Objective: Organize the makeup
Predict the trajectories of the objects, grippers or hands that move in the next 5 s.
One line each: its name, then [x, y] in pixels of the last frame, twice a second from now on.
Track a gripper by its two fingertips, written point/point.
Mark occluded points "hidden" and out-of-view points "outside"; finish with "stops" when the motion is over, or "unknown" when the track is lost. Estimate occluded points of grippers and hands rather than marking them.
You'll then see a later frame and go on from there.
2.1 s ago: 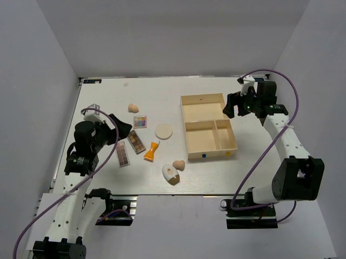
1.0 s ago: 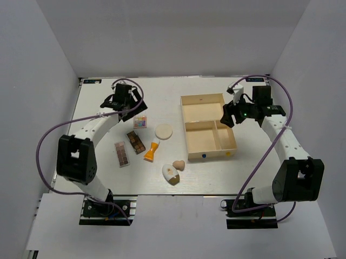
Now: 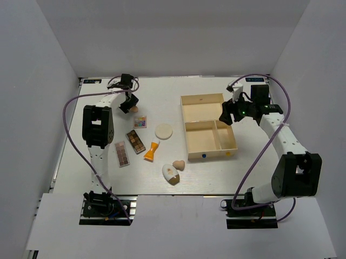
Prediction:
beige makeup sponge: [134, 109] [142, 103] [177, 92] [204, 105] [210, 108] stops
beige gourd-shaped sponge: [179, 165] [179, 165] [179, 165] [179, 165] [179, 165] [179, 165] [179, 164] [181, 156] [189, 132] [198, 109] [196, 111]
robot's left gripper: [128, 111]/[134, 106] [136, 106]/[138, 105] [184, 84]/[186, 83] [196, 102]/[204, 99] [188, 96]/[192, 95] [147, 114]/[158, 109] [137, 125]/[149, 118] [138, 129]/[150, 122] [144, 135]/[156, 129] [152, 132]/[164, 126] [154, 132]/[165, 128]
robot's right gripper: [220, 118]/[229, 112] [218, 119]/[224, 113] [217, 115]/[223, 110] [216, 115]/[223, 106] [207, 137]/[207, 125] [190, 164]/[184, 151] [182, 172]/[179, 159] [177, 163]/[177, 160] [169, 148]/[169, 147] [194, 108]/[194, 108] [195, 111]/[204, 101]

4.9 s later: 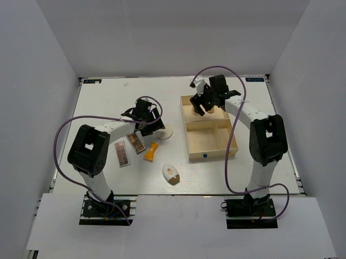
beige gourd-shaped sponge: [197, 110] [192, 116] [194, 117] [194, 117] [194, 117] [194, 117] hidden [194, 117] stops
round cream powder puff: [164, 132] [165, 131] [167, 130] [174, 102] [195, 100] [209, 110] [214, 113] stops
robot's left gripper: [153, 133]/[164, 128] [157, 131]/[164, 128] [161, 130]/[161, 130] [167, 103]/[167, 103] [189, 100]/[189, 99] [186, 101]/[195, 96] [155, 109]/[169, 103] [126, 131]/[140, 123] [118, 145]/[131, 135] [118, 149]/[131, 139] [122, 151]/[135, 142]
robot's right gripper: [195, 111]/[204, 101] [201, 109]/[211, 101] [207, 110]/[218, 102] [213, 111]/[224, 104] [215, 111]/[226, 104] [209, 128]/[214, 116] [187, 158]/[186, 142] [168, 169]/[174, 155] [162, 176]/[172, 164] [163, 175]/[171, 166] [167, 175]/[173, 165]

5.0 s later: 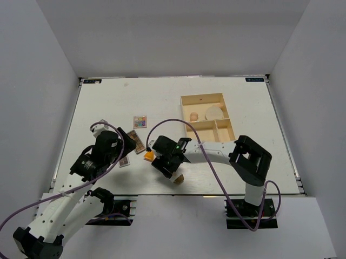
white bottle with gold cap: [174, 175] [174, 156] [185, 135] [198, 138] [200, 140] stops
orange tube with white cap: [152, 151] [152, 151] [152, 151] [152, 151] [152, 151] [155, 150] [156, 150] [156, 149] [156, 149] [157, 149] [169, 136]
robot's left gripper: [122, 151]/[135, 142] [128, 150]/[141, 142] [130, 150]/[143, 142] [138, 151]/[153, 147] [144, 146]/[159, 145] [152, 149]/[159, 150] [165, 131]/[170, 132] [179, 123]/[190, 124] [153, 145]/[165, 148] [155, 149]/[162, 151] [167, 140]/[170, 141]
robot's right gripper: [167, 175]/[173, 165] [163, 156]/[170, 147] [178, 132]/[187, 124] [191, 133]/[201, 125] [191, 132]/[202, 124] [197, 121]/[210, 115] [207, 114]/[218, 110] [213, 114]/[224, 111] [212, 117]/[224, 114] [212, 120]/[224, 116] [213, 121]/[224, 117]

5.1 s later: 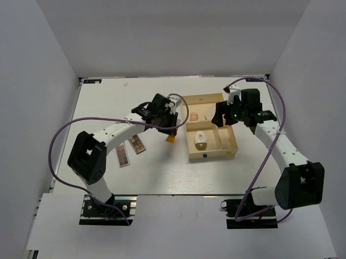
orange tube with white cap: [172, 132] [195, 125] [198, 136] [200, 144] stops
long pink eyeshadow palette: [122, 154] [122, 154] [122, 154] [122, 154] [122, 154] [123, 153] [144, 129] [196, 113] [225, 125] [226, 128] [224, 137]
robot's left gripper: [173, 133]/[176, 134] [195, 125]/[200, 126] [192, 124]/[196, 124] [135, 135]/[147, 131] [116, 159]/[130, 152] [119, 158]/[128, 154] [134, 137]/[143, 133] [193, 118]/[201, 115] [222, 129]/[229, 126] [222, 134]/[231, 130] [222, 134]/[233, 129]
robot's right gripper: [212, 121]/[224, 117] [213, 120]/[224, 117] [211, 122]/[221, 116] [202, 125]/[209, 117] [196, 127]/[203, 118] [198, 127]/[205, 119] [209, 118]/[214, 114] [235, 108]/[235, 108] [248, 110]/[248, 110] stops

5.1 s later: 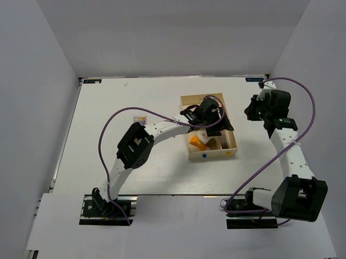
long brown eyeshadow palette: hidden hidden [136, 142] [136, 142] [136, 142] [136, 142] [136, 142] [156, 128] [189, 116] [223, 124] [225, 125]
robot's left gripper: [222, 134]/[233, 129] [195, 115]/[195, 115] [134, 150]/[144, 142] [122, 161]/[131, 152] [130, 160]/[139, 153] [129, 145]/[143, 137] [130, 146]/[142, 141] [137, 141]/[146, 137] [186, 116]/[195, 115] [220, 128]/[229, 126] [220, 128]/[229, 125]
robot's right gripper: [246, 110]/[246, 110] [217, 116]/[220, 113] [171, 115]/[175, 103] [156, 121]/[156, 106] [157, 115]/[157, 115] [186, 86]/[186, 86] [207, 90]/[207, 90] [219, 90]/[228, 87] [235, 94]/[235, 94] [246, 98]/[246, 98] [246, 102]/[246, 102]

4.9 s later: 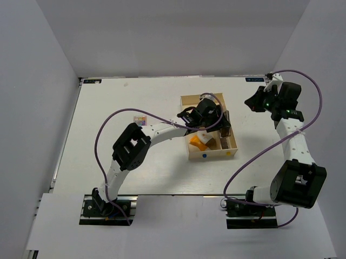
long brown eyeshadow palette: [225, 124] [225, 128] [225, 134] [224, 137] stops
square multicolour eyeshadow palette: [140, 122] [140, 122] [140, 122] [140, 122] [140, 122] [140, 122] [140, 122] [140, 122] [143, 121] [168, 116] [214, 111]
robot's left gripper: [221, 128]/[230, 125] [221, 129]/[230, 126] [221, 128]/[233, 124] [198, 104]/[198, 104] [138, 121]/[148, 114] [133, 120]/[148, 118] [130, 123]/[145, 124] [132, 124]/[147, 124] [134, 125]/[147, 125] [161, 121]/[172, 119] [212, 116]/[221, 115]
robot's right gripper: [246, 101]/[246, 101] [245, 102]/[245, 102] [244, 102]/[244, 102] [244, 102]/[244, 102] [236, 107]/[244, 106] [234, 108]/[243, 107] [232, 108]/[244, 107] [232, 108]/[244, 107] [232, 108]/[244, 107] [235, 108]/[240, 107] [238, 107]/[238, 107]

